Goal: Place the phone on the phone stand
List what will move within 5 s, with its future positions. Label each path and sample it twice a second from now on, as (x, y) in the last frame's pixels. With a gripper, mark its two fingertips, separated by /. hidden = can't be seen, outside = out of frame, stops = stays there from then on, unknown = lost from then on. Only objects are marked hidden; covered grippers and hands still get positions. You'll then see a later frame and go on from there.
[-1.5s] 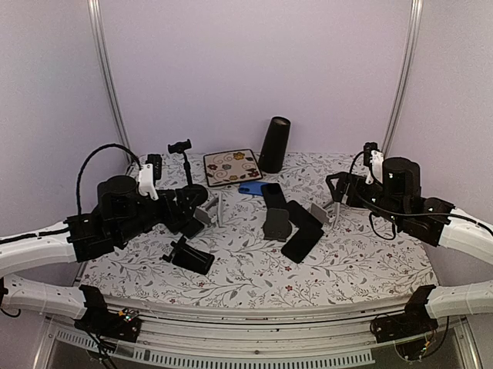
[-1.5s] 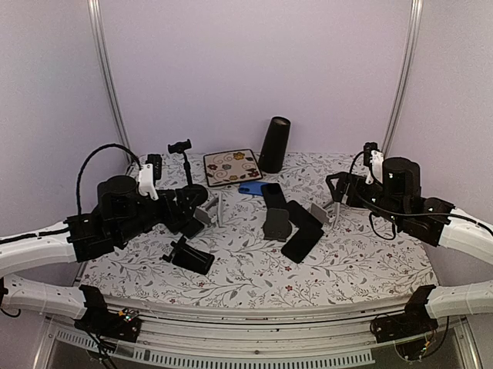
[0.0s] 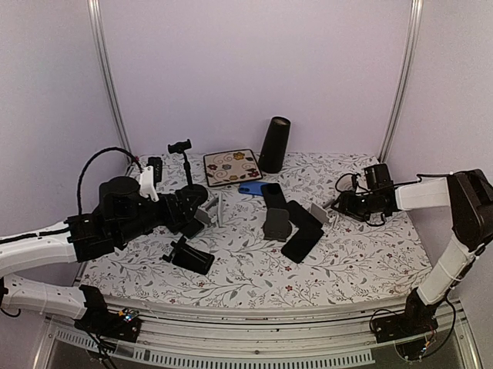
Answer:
white phone stand: (324, 214) (329, 217) (333, 222) (340, 231) (340, 231) (340, 231) (339, 231) (343, 231) (353, 229) (360, 228) (360, 228)
robot's left gripper: (178, 198)/(203, 195) (177, 201)/(201, 198) (179, 203)/(204, 201) (182, 206)/(207, 204) (184, 207)/(209, 205) (189, 209)/(214, 209) (191, 208)/(215, 208) (192, 206)/(217, 205) (192, 206)/(217, 206) (193, 207)/(218, 206) (201, 215)/(226, 216)
robot's right gripper: (333, 206)/(346, 212) (335, 207)/(342, 211) (342, 224)/(345, 225) (348, 234)/(355, 239) (354, 225)/(369, 234) (342, 201)/(361, 207) (308, 217)/(328, 222) (309, 224)/(329, 229) (341, 219)/(362, 226) (345, 219)/(367, 225) (319, 231)/(343, 234)

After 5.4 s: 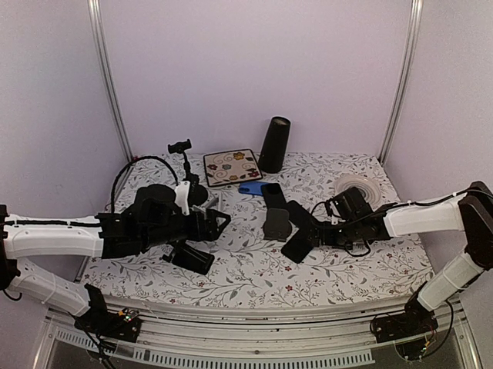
robot's left gripper: (205, 217)/(230, 219) (205, 217)/(230, 219) (209, 224)/(235, 226) (219, 228)/(246, 231) (218, 229)/(245, 230) (217, 229)/(244, 230) (219, 231)/(245, 231) (219, 234)/(245, 233) (222, 236)/(248, 235) (223, 240)/(249, 238) (223, 241)/(249, 238)
robot's right gripper: (306, 238)/(330, 242) (290, 231)/(315, 233) (288, 228)/(315, 226) (286, 229)/(314, 225) (299, 234)/(326, 231) (293, 234)/(320, 230) (290, 233)/(318, 229) (292, 232)/(321, 233) (293, 232)/(322, 239) (295, 231)/(317, 237) (297, 230)/(313, 235)

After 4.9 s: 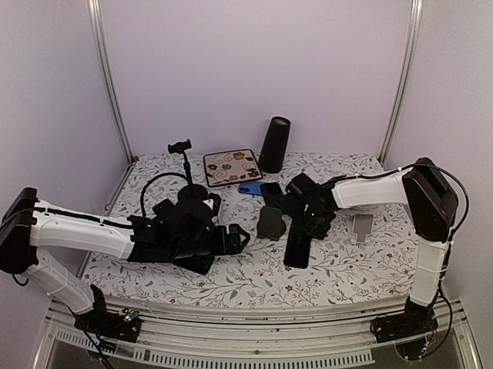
robot's left gripper: (223, 241)/(249, 238) (228, 241)/(253, 238) (232, 243)/(257, 239) (237, 245)/(261, 242) (239, 246)/(263, 242) (240, 246)/(264, 242) (240, 247)/(264, 243) (244, 247)/(268, 243) stops
robot's right gripper: (296, 230)/(313, 235) (294, 222)/(308, 226) (292, 224)/(315, 230) (283, 229)/(310, 233) (285, 233)/(313, 233) (289, 234)/(312, 233) (289, 235)/(311, 234) (290, 235)/(314, 234) (287, 245)/(316, 240) stops

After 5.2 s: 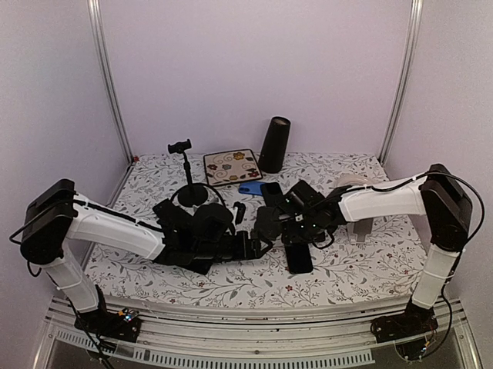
black phone: (297, 250) (295, 244) (293, 241) (291, 238) (290, 235) (288, 226) (292, 221) (294, 219) (294, 218) (297, 215) (300, 216)
robot's left gripper: (250, 249)/(272, 246) (263, 250)/(283, 247) (279, 253)/(294, 252) (288, 252)/(289, 252) (289, 253)/(290, 253) (286, 245)/(287, 245) (287, 240)/(288, 240) (289, 239)/(290, 240) (290, 236)/(291, 236) (294, 232)/(295, 232) (296, 235)/(297, 236)
robot's right gripper: (284, 239)/(306, 237) (283, 231)/(305, 231) (279, 225)/(300, 226) (278, 219)/(299, 222) (276, 217)/(304, 221) (285, 188)/(312, 194) (295, 168)/(319, 173) (283, 183)/(306, 186) (283, 190)/(308, 196) (285, 193)/(306, 199) (288, 199)/(308, 203)

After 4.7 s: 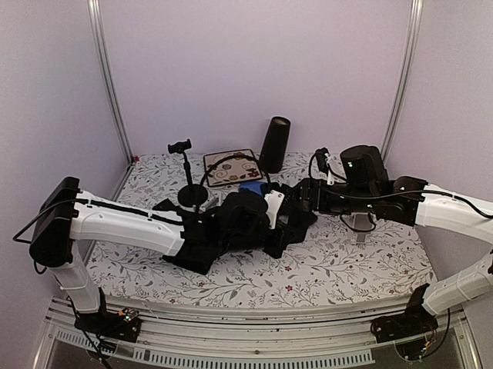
black phone: (299, 215) (301, 218) (306, 219) (312, 216) (323, 213) (346, 215) (364, 220) stops
robot's left gripper: (295, 232)/(297, 233) (297, 235)/(298, 236) (291, 231)/(303, 237) (287, 228)/(310, 239) (281, 231)/(307, 243) (279, 226)/(306, 238) (276, 228)/(303, 240) stops
robot's right gripper: (286, 196)/(307, 200) (289, 199)/(309, 202) (293, 203)/(314, 206) (298, 199)/(319, 202) (308, 195)/(329, 198) (341, 198)/(363, 202) (355, 206)/(377, 208) stops

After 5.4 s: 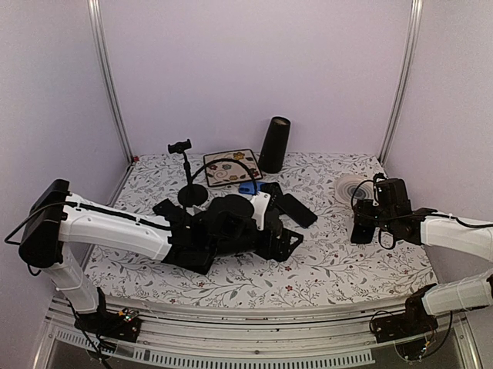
dark gray phone stand: (268, 223) (268, 223) (268, 223) (268, 223) (268, 223) (268, 223) (267, 228) (266, 235) (265, 242) stops
robot's left gripper: (275, 228)/(302, 239) (275, 228)/(302, 239) (274, 228)/(301, 239) (261, 213)/(291, 220) (257, 204)/(285, 208) (253, 210)/(278, 216) (260, 213)/(278, 218) (257, 226)/(277, 230) (256, 233)/(277, 237) (252, 233)/(281, 237) (252, 226)/(283, 229)
robot's right gripper: (357, 208)/(378, 210) (354, 209)/(381, 212) (355, 198)/(382, 202) (350, 186)/(377, 190) (349, 185)/(376, 189) (348, 185)/(374, 189) (347, 186)/(373, 189) (343, 189)/(368, 192) (337, 192)/(362, 195) stops

